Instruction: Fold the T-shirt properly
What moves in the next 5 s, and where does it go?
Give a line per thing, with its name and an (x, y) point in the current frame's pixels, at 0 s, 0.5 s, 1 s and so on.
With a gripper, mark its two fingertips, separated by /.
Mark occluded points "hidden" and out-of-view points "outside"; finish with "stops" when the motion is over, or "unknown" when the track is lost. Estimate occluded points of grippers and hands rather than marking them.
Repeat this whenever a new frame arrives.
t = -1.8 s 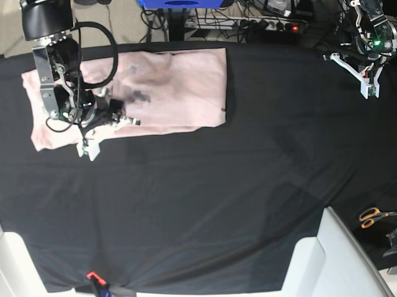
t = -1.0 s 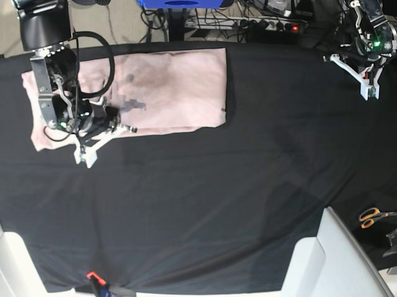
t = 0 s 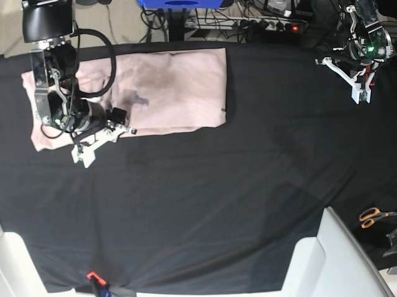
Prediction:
robot's left gripper: (339, 74)/(338, 75) (338, 77)/(338, 77) (338, 77)/(338, 77) (320, 92)/(320, 92) (316, 106)/(304, 105) (344, 75)/(344, 75) (344, 70)/(344, 70) (343, 68)/(343, 68) (343, 65)/(342, 65) stops
robot's right gripper: (124, 132)/(111, 127) (125, 130)/(120, 128) (116, 139)/(115, 138) (119, 136)/(107, 130) (63, 145)/(52, 138) (22, 116)/(17, 102) (10, 104)/(6, 92) (42, 117)/(34, 109) (56, 113)/(47, 106) (61, 108)/(60, 107) (38, 116)/(37, 115)

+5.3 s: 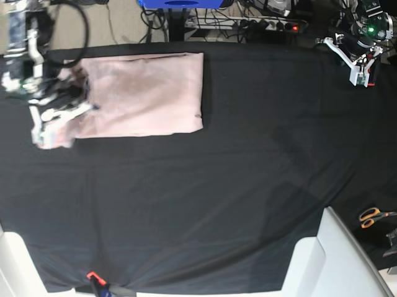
pink T-shirt: (124, 97) (148, 96) (153, 97) (153, 97) stops
robot's left gripper: (339, 63)/(338, 63) (338, 63)/(338, 63) (338, 58)/(338, 58) (338, 59)/(338, 59) (338, 60)/(338, 60) (338, 60)/(338, 60) (335, 61)/(334, 61) (281, 71)/(281, 71) (258, 94)/(232, 82) (241, 97)/(216, 88) (211, 96)/(187, 84)
robot's right gripper: (77, 116)/(75, 115) (125, 102)/(123, 101) (156, 107)/(154, 106) (163, 104)/(160, 104) (189, 99)/(167, 96) (218, 90)/(195, 92) (159, 105)/(159, 105) (146, 112)/(146, 112) (118, 111)/(118, 111) (111, 107)/(110, 107) (108, 107)/(108, 107)

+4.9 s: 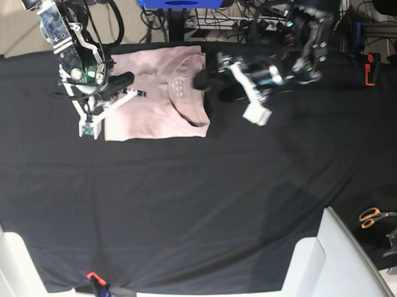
pink T-shirt: (155, 94) (154, 94) (153, 94) (171, 102) (188, 111) (205, 119) (200, 124) (194, 130) (195, 131) (195, 135) (195, 138)
robot's left gripper: (221, 96)/(196, 85) (196, 99)/(172, 88) (177, 97)/(154, 85) (172, 93)/(169, 91) (205, 106)/(202, 103) (224, 143)/(224, 139) (184, 149)/(185, 144) (198, 153)/(198, 149) (199, 155)/(199, 150) (202, 175)/(200, 148) (202, 190)/(200, 163)
robot's right gripper: (108, 107)/(108, 107) (100, 111)/(100, 110) stops

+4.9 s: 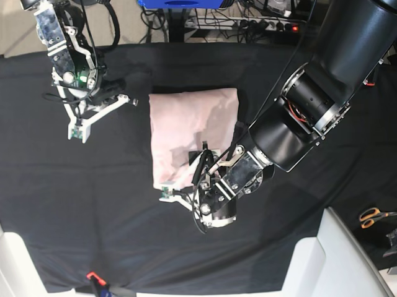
robot's left gripper: (202, 190)/(200, 163) (196, 222)/(194, 198) (221, 137)/(221, 137) (213, 106)/(213, 106) (211, 94)/(211, 93) (223, 119)/(223, 119) (224, 105)/(224, 105) (255, 68)/(255, 68) outside outside (226, 5)/(226, 5)
robot's right gripper: (100, 112)/(100, 111) (102, 117)/(102, 117) (152, 119)/(152, 120) (164, 121)/(164, 121) (155, 113)/(155, 113) (162, 141)/(162, 141) (151, 132)/(151, 132) (105, 105)/(104, 105) (84, 24)/(84, 24) outside (98, 1)/(98, 1)

